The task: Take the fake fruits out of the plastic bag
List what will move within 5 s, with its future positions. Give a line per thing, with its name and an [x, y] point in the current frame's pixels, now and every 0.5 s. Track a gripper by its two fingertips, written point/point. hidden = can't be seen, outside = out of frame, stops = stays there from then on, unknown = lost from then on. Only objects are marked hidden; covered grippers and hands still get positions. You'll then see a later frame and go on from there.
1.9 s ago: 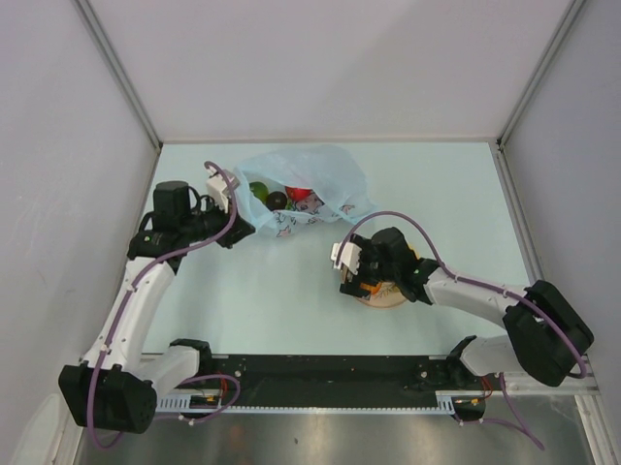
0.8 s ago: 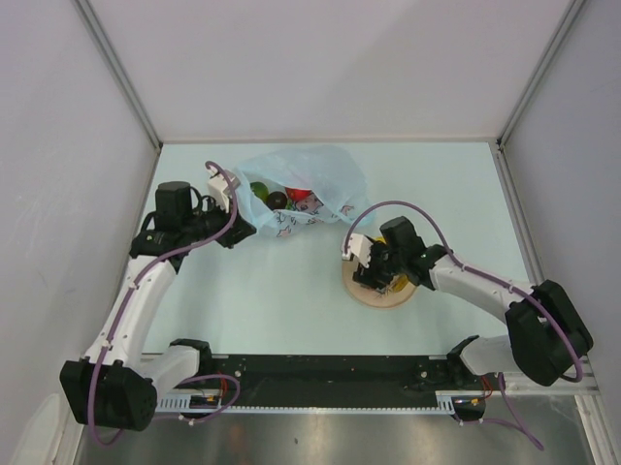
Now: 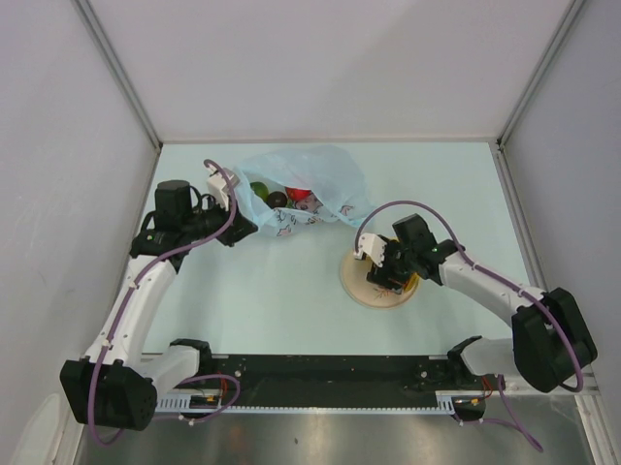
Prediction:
light blue plastic bag: [305, 190] [303, 190] [296, 201] [294, 205] [291, 204] [292, 203] [295, 198] [300, 195] stops
red apple: [298, 190] [298, 190] hidden hidden [301, 198] [303, 196] [303, 196] [307, 225] [352, 282] [362, 287] [363, 287]
robot's left gripper: [257, 227]/[257, 227] [256, 231]/[256, 231] [244, 254]/[244, 254] [241, 252]/[241, 252] [240, 256]/[240, 256] [242, 256]/[242, 256] [244, 249]/[244, 249] [252, 246]/[252, 246] stops
robot's right gripper: [380, 285]/[385, 261] [334, 258]/[343, 227] [284, 216]/[292, 202] [271, 238]/[279, 221] [283, 196]/[303, 176] [295, 191]/[311, 176] [286, 189]/[301, 175] [295, 225]/[303, 211] [347, 286]/[356, 274] [353, 286]/[361, 277] [353, 285]/[362, 275]

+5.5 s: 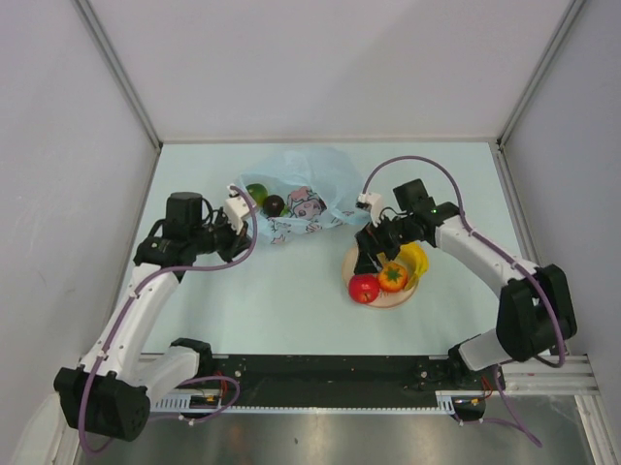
red apple: [364, 288] [365, 289] [365, 290] [366, 291] [364, 287] [362, 278] [360, 265] [353, 264] [354, 262] [358, 260] [365, 260]
robot's right gripper: [355, 272]/[368, 254] [359, 313]/[356, 288] [374, 303]/[372, 274] [379, 304]/[375, 272] [371, 301]/[363, 275] [365, 277]/[362, 262] [361, 266]/[364, 252] [351, 260]/[355, 234] [353, 276]/[352, 243] [350, 270]/[351, 245] [359, 269]/[362, 245]

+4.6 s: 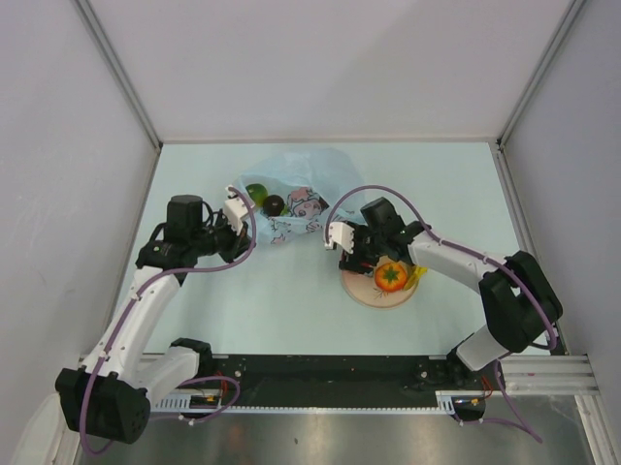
light blue plastic bag: [304, 194] [304, 194] [304, 194] [303, 195] [299, 201] [294, 211] [290, 213] [285, 207] [284, 201] stops
green lime: [256, 195] [256, 195] [256, 195] [256, 195] [257, 197] hidden hidden hidden hidden [262, 209] [283, 242]
dark purple round fruit: [273, 205] [273, 205] [273, 205] [273, 205] [273, 205] hidden hidden hidden [270, 212] [277, 222] [280, 224]
robot's left gripper: [255, 243]/[255, 243] [255, 243]/[255, 243] [256, 244]/[256, 244] [256, 245]/[256, 245] [251, 256]/[251, 256] [243, 263]/[243, 263] [237, 257]/[237, 257] [238, 261]/[238, 261] [238, 255]/[238, 255] [238, 242]/[238, 242] [238, 247]/[238, 247]
robot's right gripper: [351, 269]/[352, 245] [361, 269]/[363, 244] [367, 271]/[368, 247] [361, 275]/[365, 243] [312, 225]/[323, 200] [279, 266]/[286, 250] [267, 209]/[286, 188] [244, 205]/[264, 184] [248, 193]/[263, 180] [249, 212]/[261, 198] [277, 246]/[288, 226]

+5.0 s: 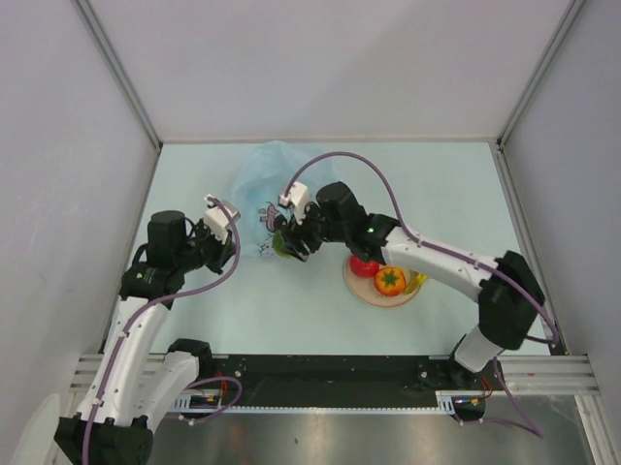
orange persimmon: [390, 281] [390, 281] hidden [397, 267] stops
green lime: [284, 243] [351, 277] hidden [389, 294] [391, 294] [390, 293] stops
robot's left gripper: [238, 247]/[238, 247] [241, 247]/[241, 247] [245, 245]/[245, 245] [241, 237]/[241, 237] [238, 235]/[238, 235] [237, 236]/[237, 236] [236, 236]/[236, 236] [235, 232]/[235, 232] [235, 221]/[235, 221] [231, 210]/[231, 210] [232, 211]/[232, 211]
robot's right gripper: [281, 248]/[292, 228] [353, 290]/[359, 265] [375, 307]/[377, 282] [385, 303]/[388, 280] [389, 305]/[393, 275] [387, 299]/[397, 267] [389, 291]/[391, 288] [389, 282]/[394, 272] [350, 266]/[353, 256] [344, 267]/[345, 262] [346, 259]/[348, 254]

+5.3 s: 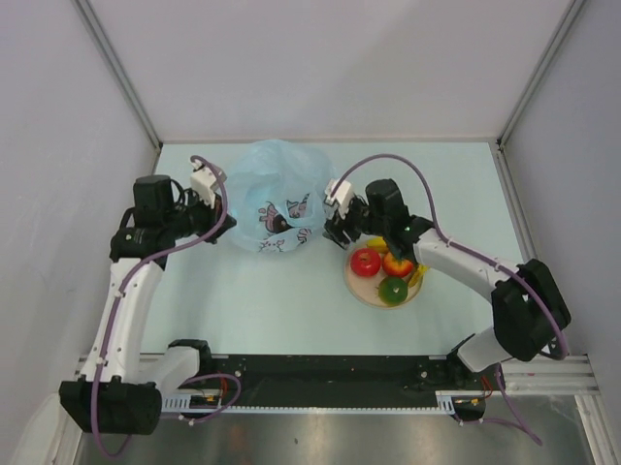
light blue plastic bag: [278, 197] [286, 204] stops
dark purple round fruit: [278, 224] [281, 226] [287, 228] [289, 226] [290, 225] [290, 225] [292, 222] [302, 212] hidden hidden hidden
robot's left gripper: [236, 221]/[236, 221] [243, 251]/[243, 251] [244, 265]/[244, 265] [245, 264]/[245, 264] [245, 261]/[245, 261] [245, 261]/[245, 261] [246, 261]/[246, 261] [245, 255]/[245, 255] [243, 243]/[243, 243] [241, 236]/[241, 236] [236, 234]/[236, 234]
robot's right gripper: [323, 235]/[333, 215] [263, 223]/[273, 208] [271, 218]/[290, 197] [296, 191]/[319, 173] [307, 200]/[327, 180] [281, 219]/[299, 199] [281, 232]/[294, 213] [289, 227]/[295, 210] [297, 267]/[295, 242] [359, 304]/[351, 283] [369, 309]/[362, 291]

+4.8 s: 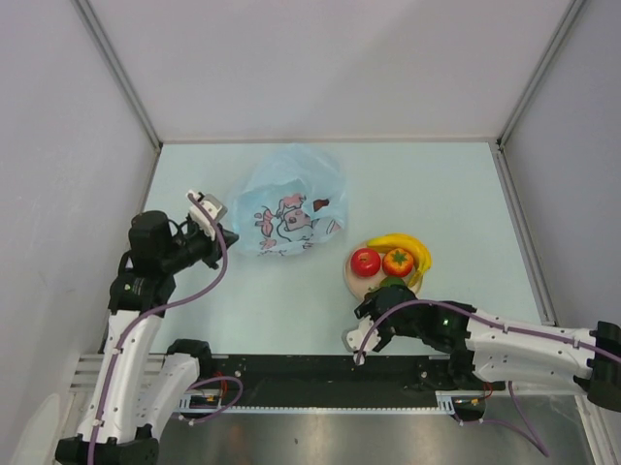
light blue plastic bag: [289, 201] [288, 202] [289, 203] [290, 204] [288, 207] [283, 199] [274, 196] [269, 212] [265, 216] [263, 212] [260, 207]
robot's left gripper: [237, 235]/[237, 235] [235, 238]/[235, 238] [236, 239]/[236, 239] [238, 240]/[238, 240] [238, 245]/[238, 245] [234, 222]/[234, 222] [210, 150]/[210, 150] [218, 275]/[218, 275] [220, 257]/[220, 257] [221, 249]/[221, 249] [222, 250]/[222, 250]
robot's right gripper: [374, 316]/[365, 297] [367, 305]/[360, 287] [366, 312]/[355, 284] [348, 270]/[353, 233] [277, 214]/[289, 194] [287, 205]/[300, 194] [288, 127]/[307, 117] [290, 222]/[311, 206] [263, 208]/[279, 193] [278, 211]/[296, 197] [277, 197]/[292, 187]

